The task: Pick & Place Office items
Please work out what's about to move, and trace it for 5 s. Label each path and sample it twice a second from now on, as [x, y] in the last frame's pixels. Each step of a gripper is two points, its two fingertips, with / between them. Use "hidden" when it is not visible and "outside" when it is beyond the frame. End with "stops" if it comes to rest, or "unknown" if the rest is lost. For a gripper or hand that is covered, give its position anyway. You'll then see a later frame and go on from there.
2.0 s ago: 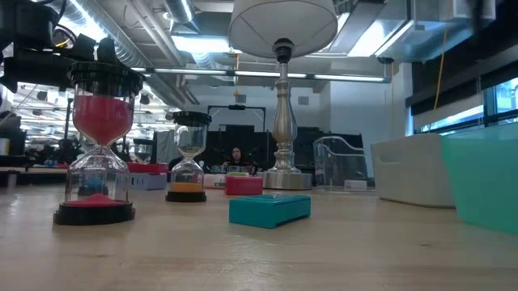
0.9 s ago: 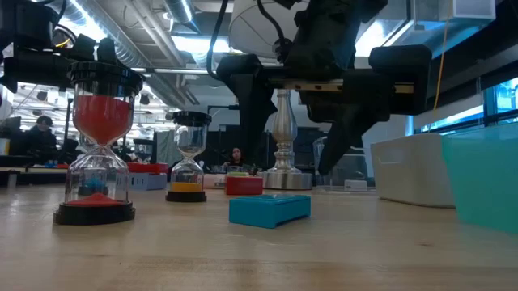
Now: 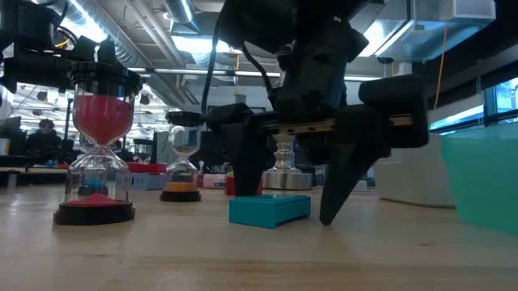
teal box: [270, 210] [280, 213] [283, 206] [283, 206] [283, 206] [283, 206] [283, 206] [301, 177] [323, 141] [341, 112] hidden
robot's right gripper: [247, 215]/[324, 226] [267, 218]/[305, 224] [286, 170]/[316, 172] [295, 134]/[304, 135] [259, 165]/[312, 175] [255, 194]/[338, 204] [263, 204]/[322, 212] [276, 204]/[308, 208] [290, 160]/[316, 162] [350, 110]/[367, 110] [386, 122]/[401, 119]

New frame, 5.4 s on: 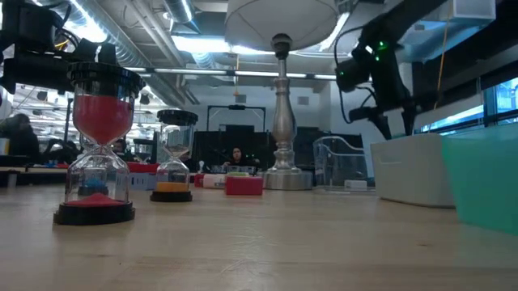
robot's right gripper: [391, 146]/[405, 144] [378, 155]/[394, 155] [376, 159]/[393, 158] [370, 159]/[396, 158] [386, 148]/[418, 143] [406, 117]/[421, 115] [382, 100]/[393, 101] [359, 92]/[371, 95] [286, 88]/[296, 96] [258, 64]/[266, 72] [248, 55]/[254, 62]

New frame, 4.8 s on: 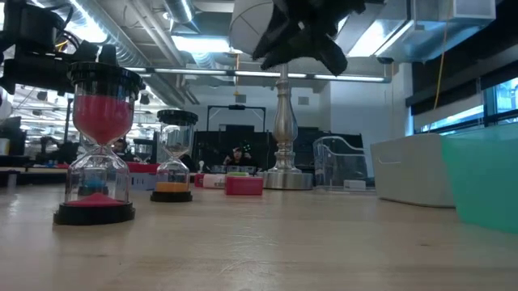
red box: [244, 185] [244, 185] [244, 185] [244, 185] [244, 185] [244, 185] [244, 185] [239, 186] [242, 171] [286, 108] [363, 113]
robot's right gripper: [253, 58]/[261, 66] [241, 81]/[247, 88] [239, 113]/[239, 118] [243, 146]/[243, 146] [241, 175]/[242, 172] [240, 180]/[238, 181] [238, 188]/[239, 189] [239, 194]/[237, 189] [238, 181]/[239, 178] [290, 94]/[287, 100] [372, 103]/[373, 111]

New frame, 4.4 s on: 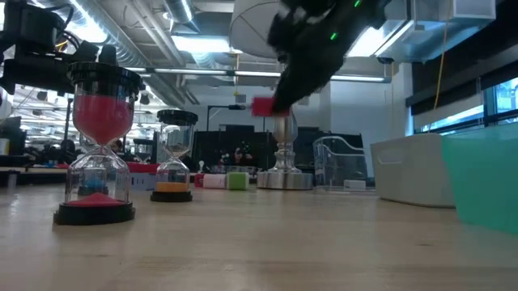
red box: [270, 107] [347, 112] [401, 131] [411, 154] hidden hidden hidden hidden hidden hidden hidden
robot's right gripper: [274, 110]/[272, 113] [361, 96]/[361, 103] [407, 123]/[413, 135] [423, 155]/[432, 164] [427, 163]/[438, 172] [421, 161]/[432, 170] [424, 173]/[435, 179] [423, 174]/[437, 180] [417, 172]/[438, 180] [397, 142]/[419, 149] [358, 86]/[381, 98]

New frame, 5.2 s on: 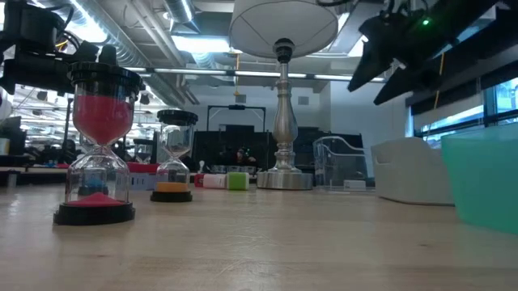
robot's right gripper: [348, 90]/[373, 103] [301, 89]/[323, 103] [274, 106]/[280, 113] [233, 124]/[241, 129] [223, 152]/[235, 155] [230, 170]/[237, 168] [232, 173]/[240, 173] [233, 178]/[243, 177] [231, 176]/[240, 175] stops

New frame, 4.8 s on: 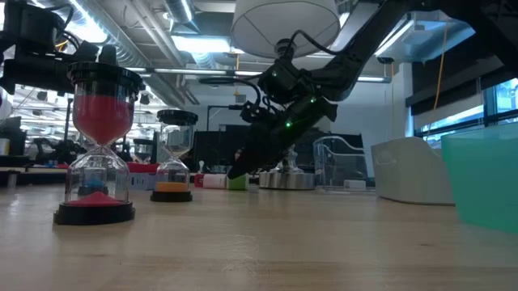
green and white box: [237, 181] [235, 181] [232, 181] [229, 182] [228, 164] [259, 132] [328, 113] [386, 124] hidden hidden hidden
robot's right gripper: [229, 176]/[238, 175] [229, 176]/[236, 175] [230, 176]/[234, 176] [228, 176]/[232, 176] [227, 164]/[232, 165] [250, 123]/[254, 126] [331, 98]/[333, 106] [388, 113]/[390, 119] [412, 135]/[415, 141] [414, 157]/[418, 162] [408, 156]/[415, 163]

